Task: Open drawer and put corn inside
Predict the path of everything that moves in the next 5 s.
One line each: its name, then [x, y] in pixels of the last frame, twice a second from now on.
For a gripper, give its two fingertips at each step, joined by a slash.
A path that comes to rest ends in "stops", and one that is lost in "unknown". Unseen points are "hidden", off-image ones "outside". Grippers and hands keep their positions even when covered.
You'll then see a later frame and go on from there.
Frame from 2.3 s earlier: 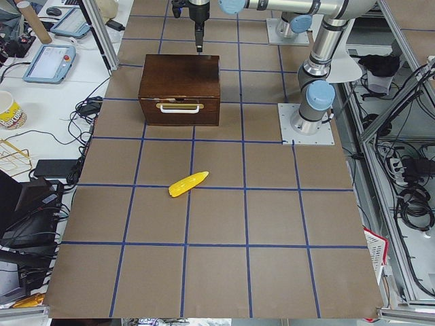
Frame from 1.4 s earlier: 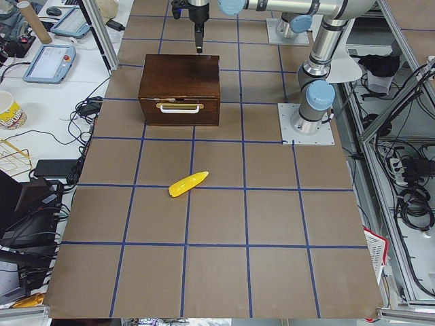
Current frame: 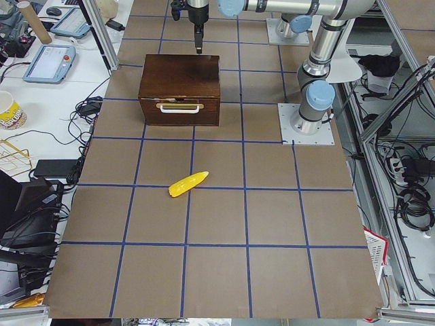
robot's left gripper: [200, 54]/[200, 40] [196, 61]/[198, 47] [193, 78]/[195, 63] [193, 91]/[195, 74] [193, 102]/[195, 85] [190, 118]/[192, 100] [186, 123]/[188, 105] [184, 126]/[187, 107] [182, 127]/[185, 108] stops

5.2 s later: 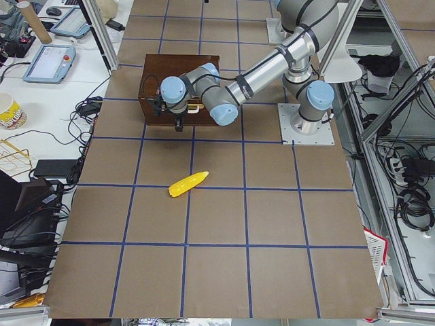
wooden drawer with white handle: [179, 104] [179, 105] [179, 105] [179, 107] [179, 110] [179, 112] [179, 114] stops
robot's left gripper: [181, 127]/[183, 108] [182, 128]/[183, 109] [182, 130]/[183, 112] [181, 134]/[183, 116] [180, 138]/[182, 120] [182, 143]/[183, 124] [182, 146]/[183, 128] [181, 147]/[182, 129] [181, 147]/[182, 128] [178, 153]/[179, 134] [182, 177]/[181, 157]

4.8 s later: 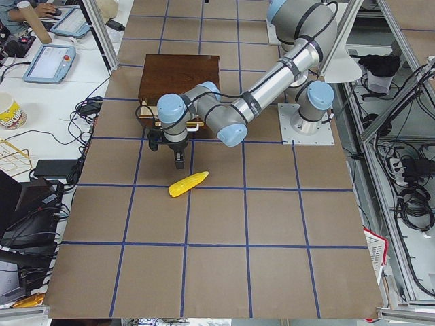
yellow corn cob: [187, 184] [187, 184] [188, 185] [188, 186] [189, 187] [187, 169] [184, 149] [182, 128] [181, 102] [181, 102] [181, 106]
robot's left gripper: [181, 166]/[181, 147] [182, 184]/[180, 165] [182, 194]/[180, 175] [183, 196]/[181, 179] [182, 192]/[182, 184] [184, 188]/[184, 183] [180, 161]/[180, 156] [173, 120]/[175, 115] [174, 104]/[175, 100] [173, 106]/[174, 101] [174, 108]/[175, 104]

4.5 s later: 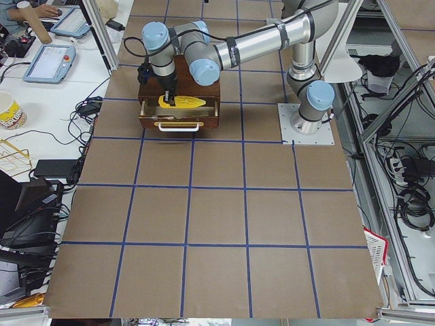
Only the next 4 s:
yellow corn cob: [181, 102] [181, 105] [181, 109] [181, 112] stops
robot's left gripper: [173, 106]/[174, 101] [174, 108]/[175, 104] [174, 111]/[175, 102] [172, 110]/[174, 93] [173, 92]/[176, 76] [183, 65]/[185, 50] [195, 51]/[197, 37] [201, 49]/[203, 36] [202, 49]/[204, 36]

